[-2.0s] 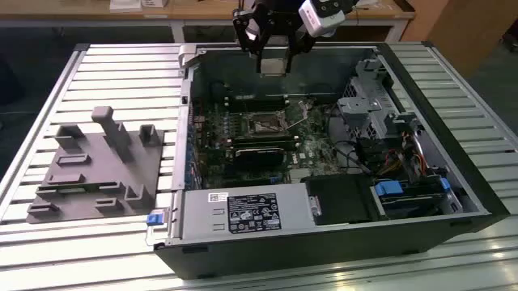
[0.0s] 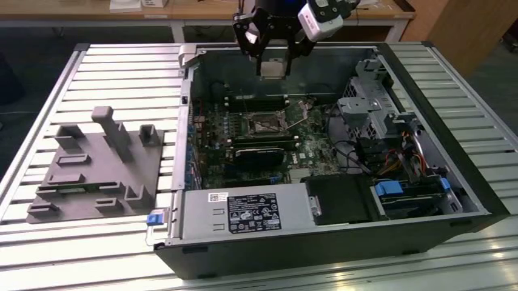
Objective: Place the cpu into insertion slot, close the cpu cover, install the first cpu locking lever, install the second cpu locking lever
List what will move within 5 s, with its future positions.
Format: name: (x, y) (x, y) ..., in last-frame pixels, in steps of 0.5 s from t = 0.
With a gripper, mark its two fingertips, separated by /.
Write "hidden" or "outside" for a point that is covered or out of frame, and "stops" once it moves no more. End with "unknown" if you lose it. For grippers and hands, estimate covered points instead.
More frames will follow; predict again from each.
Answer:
square silver CPU chip: (272, 70) (272, 71) (272, 73) (271, 75) (271, 76) (271, 77) (271, 79) (271, 81) (271, 83) stops
gripper: (284, 81)/(260, 82) (284, 83)/(260, 84) (283, 85)/(260, 86) (283, 87)/(260, 87) (283, 88)/(260, 88) (283, 89)/(260, 89) (283, 90)/(260, 91) (282, 91)/(260, 92) stops

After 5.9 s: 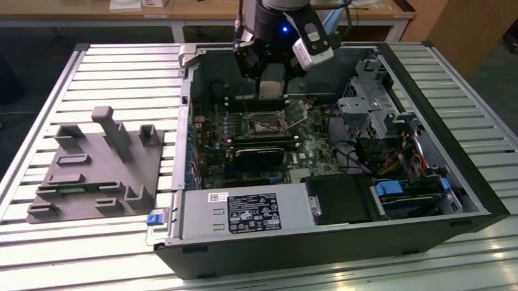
square silver CPU chip: (271, 89) (271, 92) (271, 95) (271, 98) (270, 101) (270, 103) (270, 106) stops
gripper: (282, 98)/(260, 99) (282, 101)/(260, 102) (282, 104)/(260, 105) (281, 107)/(260, 108) (281, 109)/(260, 110) (280, 112)/(260, 113) (280, 114)/(259, 115) stops

